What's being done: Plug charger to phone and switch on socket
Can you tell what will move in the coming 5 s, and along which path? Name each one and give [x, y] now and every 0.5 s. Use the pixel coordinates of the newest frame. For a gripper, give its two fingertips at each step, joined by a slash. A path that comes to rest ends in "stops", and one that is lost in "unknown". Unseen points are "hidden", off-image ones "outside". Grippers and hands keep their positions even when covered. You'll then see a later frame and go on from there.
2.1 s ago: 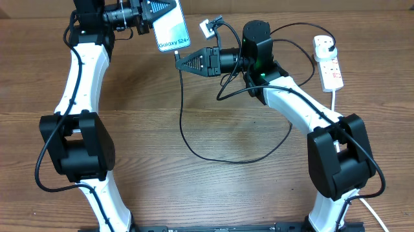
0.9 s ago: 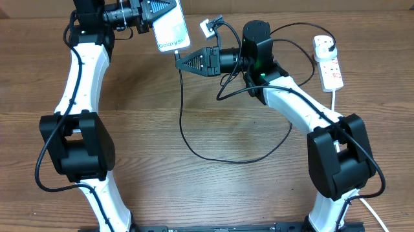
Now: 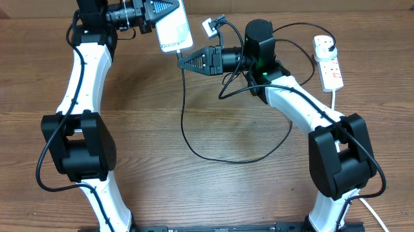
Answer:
Galaxy smartphone: [171, 22] [171, 22] [171, 22] [171, 23] [173, 23] [175, 23] [167, 26] [168, 41] [174, 73] [179, 82] [181, 83]
black charger cable: [253, 96] [253, 96] [253, 96] [253, 96] [253, 96] [252, 96] [250, 97] [249, 101] [252, 105] stops
robot's left gripper: [177, 6]/[177, 5] [177, 6]/[177, 6] [178, 6]/[178, 6] [178, 6]/[178, 6] [180, 7]/[180, 7] [184, 8]/[184, 8] [173, 11]/[173, 11] [177, 35]/[177, 35] [182, 65]/[182, 65] [184, 76]/[184, 76] [182, 77]/[188, 70]
robot's right gripper: [181, 62]/[181, 62] [181, 62]/[181, 62] [181, 62]/[181, 62] [181, 62]/[181, 62] [181, 61]/[181, 61] [180, 61]/[180, 61] [191, 49]/[194, 51] [206, 52]/[214, 56] [209, 55]/[219, 58] stops

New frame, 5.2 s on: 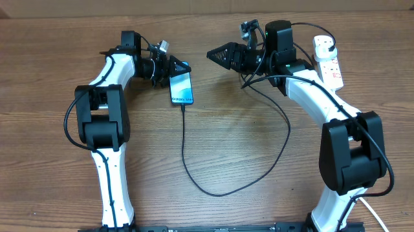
Galaxy smartphone: [181, 83] [177, 82] [172, 80] stops
robot's left gripper: [182, 77]/[188, 70] [176, 77]/[187, 68] [163, 77]/[178, 67] [155, 79]/[172, 70] [145, 66]/[165, 58] [139, 34]/[152, 30] [131, 36]/[160, 27] stops
robot's right gripper: [210, 55]/[221, 59] [210, 55]/[221, 59] [210, 55]/[222, 59] [210, 55]/[222, 59] [215, 57]/[229, 63] [280, 42]/[295, 51] [343, 42]/[364, 59] [347, 52]/[367, 67] [340, 60]/[359, 75] stops

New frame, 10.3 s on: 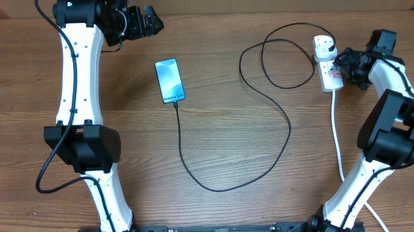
robot's right gripper: [337, 62]/[356, 78] [337, 62]/[355, 77] [336, 62]/[355, 77] [334, 62]/[353, 78] [334, 62]/[353, 78] [339, 59]/[358, 76] [337, 67]/[356, 83] [338, 52]/[366, 67] [298, 94]/[334, 98] [293, 98]/[331, 99] [310, 84]/[354, 75]

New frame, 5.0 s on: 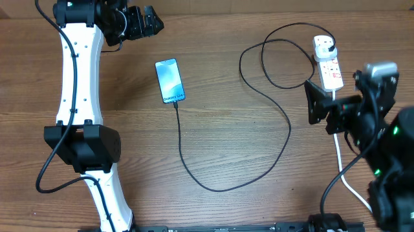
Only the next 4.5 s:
robot's left gripper: [131, 36]/[160, 27] [131, 36]/[160, 27] [131, 36]/[160, 27] [131, 36]/[160, 27] [131, 36]/[160, 27] [123, 27]/[154, 23] [106, 61]/[141, 61] [103, 115]/[138, 115] [106, 131]/[142, 133] [106, 134]/[142, 137]
robot's right gripper: [310, 84]/[354, 75] [304, 115]/[344, 109] [292, 131]/[328, 124] stops

